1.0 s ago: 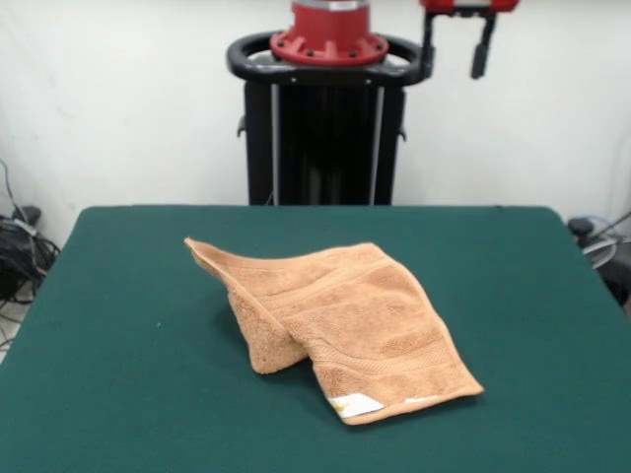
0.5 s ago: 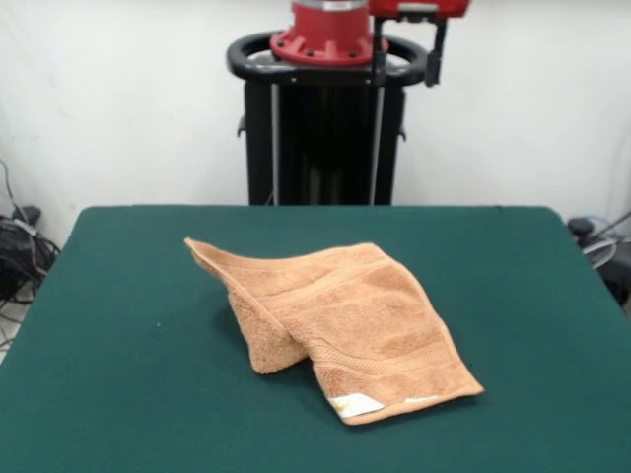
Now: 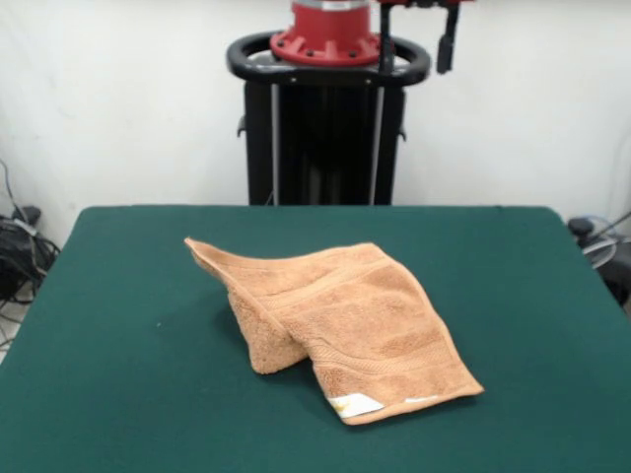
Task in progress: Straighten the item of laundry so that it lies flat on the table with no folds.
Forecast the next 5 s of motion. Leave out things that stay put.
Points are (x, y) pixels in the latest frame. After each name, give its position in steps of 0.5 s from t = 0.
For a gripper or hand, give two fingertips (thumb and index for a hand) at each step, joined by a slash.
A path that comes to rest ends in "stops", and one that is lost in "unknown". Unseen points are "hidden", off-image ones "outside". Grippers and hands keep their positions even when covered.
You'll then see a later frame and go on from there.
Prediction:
robot gripper: (385, 73)/(443, 73) (367, 52)/(426, 51) (301, 55)/(363, 53) (253, 71)/(316, 70) (247, 103)/(307, 100) (252, 162)/(311, 157) (242, 185)/(297, 180) (220, 157)/(280, 152) (179, 130)/(247, 128) (65, 119)/(159, 126) (130, 135)/(216, 138)

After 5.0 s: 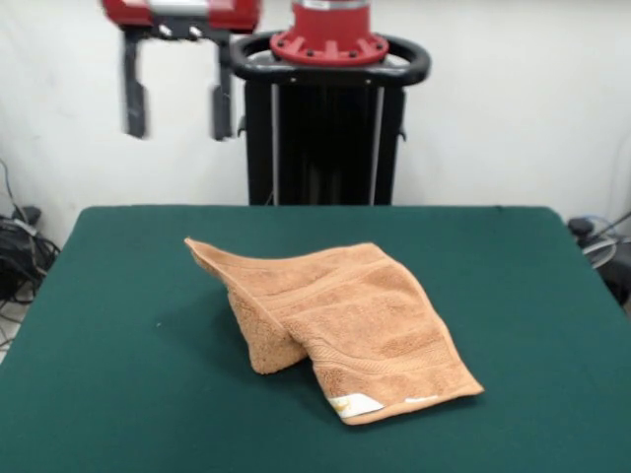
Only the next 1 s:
robot gripper: (136, 137)/(222, 139) (236, 158)/(299, 153) (251, 171)/(312, 166)
human hand: outside (576, 390)/(458, 141) (586, 438)/(453, 176)

